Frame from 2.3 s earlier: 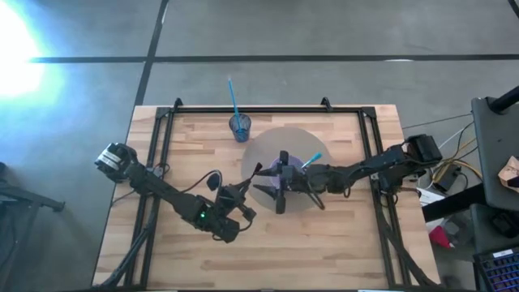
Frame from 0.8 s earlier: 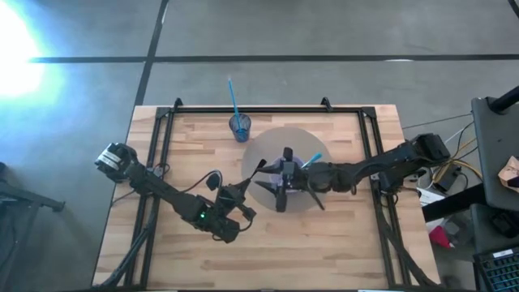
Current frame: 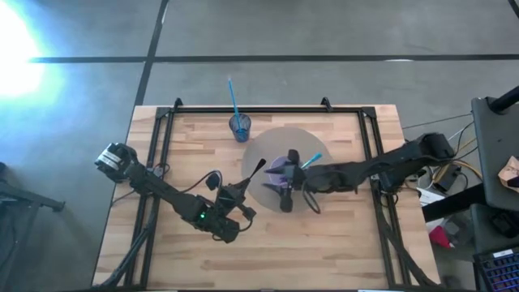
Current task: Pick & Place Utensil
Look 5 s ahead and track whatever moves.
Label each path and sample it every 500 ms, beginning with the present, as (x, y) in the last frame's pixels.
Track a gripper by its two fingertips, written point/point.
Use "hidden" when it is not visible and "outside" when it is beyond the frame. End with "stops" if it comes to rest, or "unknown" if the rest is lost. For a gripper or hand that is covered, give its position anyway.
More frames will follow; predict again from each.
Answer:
dark metal fork: (254, 174) (254, 174) (254, 174) (254, 174) (254, 175) (259, 175) (272, 165) (281, 151) (280, 144) (278, 147) (279, 151)
robot's left gripper: (249, 180)/(249, 180) (249, 180)/(249, 180) (249, 180)/(249, 180) (249, 180)/(249, 180) (250, 181)/(250, 181) (248, 179)/(253, 185) (248, 181)/(255, 190) stops
robot's right gripper: (263, 183)/(265, 172) (255, 175)/(259, 165) (254, 170)/(257, 161) (255, 165)/(255, 164) (255, 167)/(255, 167) (258, 168)/(258, 168) (276, 158)/(276, 158) (292, 132)/(292, 132) (288, 120)/(288, 120) (277, 123)/(277, 123) (272, 128)/(272, 128)

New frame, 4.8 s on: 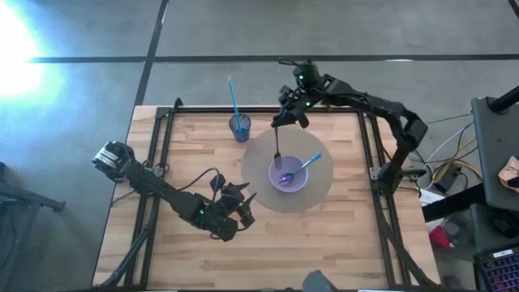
dark metal fork: (277, 149) (281, 154) (282, 159) (282, 160) (281, 160) (281, 161) (283, 162) (284, 164) stops
robot's right gripper: (272, 125)/(272, 125) (274, 133)/(274, 133) (272, 142)/(272, 142) (271, 145)/(271, 145) (270, 145)/(270, 145) (271, 145)/(271, 145) (273, 147)/(273, 146) (274, 148)/(274, 147) (274, 148)/(273, 147) stops

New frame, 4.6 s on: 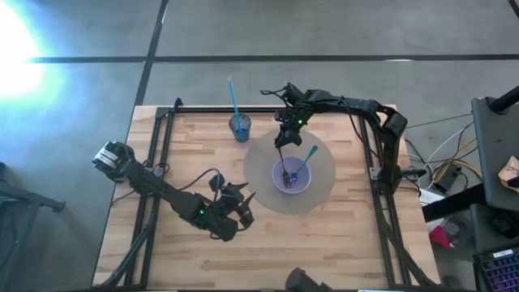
robot's left gripper: (248, 184)/(254, 192) (248, 184)/(254, 192) (248, 184)/(254, 192) (248, 184)/(254, 192) (249, 185)/(255, 194) (247, 181)/(252, 190) (238, 182)/(240, 186) (231, 198)/(231, 198) (217, 195)/(217, 195) (211, 193)/(211, 193) (204, 191)/(204, 191)
robot's right gripper: (275, 147)/(274, 144) (276, 146)/(276, 143) (278, 148)/(277, 144) (276, 142)/(276, 139) (277, 139)/(277, 136) (284, 134)/(283, 129) (294, 159)/(292, 154) (297, 182)/(296, 180) (303, 195)/(303, 195) (304, 199)/(304, 199) (326, 176)/(326, 176)

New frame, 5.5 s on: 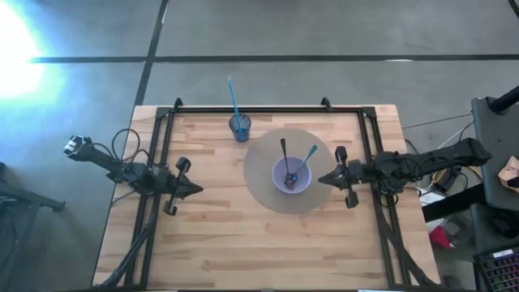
robot's left gripper: (205, 193)/(205, 193) (205, 183)/(205, 183) (206, 184)/(206, 184) (203, 180)/(203, 180) (201, 187)/(201, 187) stops
robot's right gripper: (318, 180)/(318, 180) (320, 160)/(320, 160) (320, 163)/(320, 163) (328, 161)/(328, 161) (328, 165)/(328, 165) stops

